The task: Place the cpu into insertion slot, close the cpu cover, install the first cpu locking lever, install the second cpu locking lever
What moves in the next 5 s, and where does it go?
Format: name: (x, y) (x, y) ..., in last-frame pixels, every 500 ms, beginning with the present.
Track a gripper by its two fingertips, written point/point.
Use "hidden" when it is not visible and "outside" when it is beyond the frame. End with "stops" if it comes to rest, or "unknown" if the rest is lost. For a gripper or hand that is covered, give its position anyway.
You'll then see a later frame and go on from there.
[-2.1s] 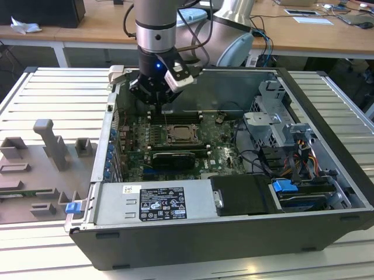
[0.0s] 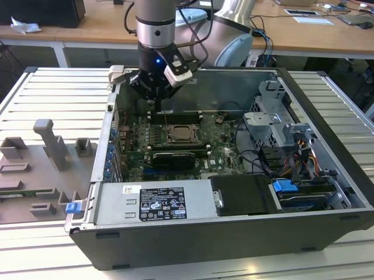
first metal CPU locking lever: (166, 119) (171, 119) (177, 119) (179, 120) (179, 120) (179, 120) (179, 120) (179, 121) (179, 122) stops
gripper: (158, 111)/(158, 111) (166, 111)/(166, 111) (178, 112)/(177, 112) (181, 111)/(180, 111) (180, 111)/(180, 111) (181, 115)/(181, 115) (182, 116)/(181, 117) (183, 117)/(183, 117) (184, 119)/(184, 119) (187, 120)/(186, 120) (187, 123)/(186, 123)

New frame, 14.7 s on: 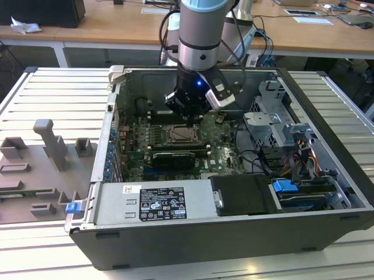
gripper: (190, 127)/(190, 127) (190, 131)/(190, 131) (190, 134)/(190, 134) (189, 136)/(189, 136) (189, 137)/(189, 137) (189, 137)/(189, 137) (189, 138)/(189, 138) (180, 139)/(180, 139) (175, 141)/(175, 141) (174, 144)/(173, 144) (172, 145)/(171, 145)

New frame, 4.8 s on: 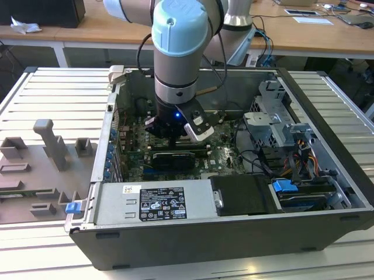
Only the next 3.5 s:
gripper: (173, 145)/(173, 145) (171, 145)/(170, 145) (169, 145)/(169, 145) (167, 145)/(167, 145) (167, 145)/(167, 145) (167, 144)/(167, 144) (167, 142)/(167, 142) (167, 139)/(167, 139)

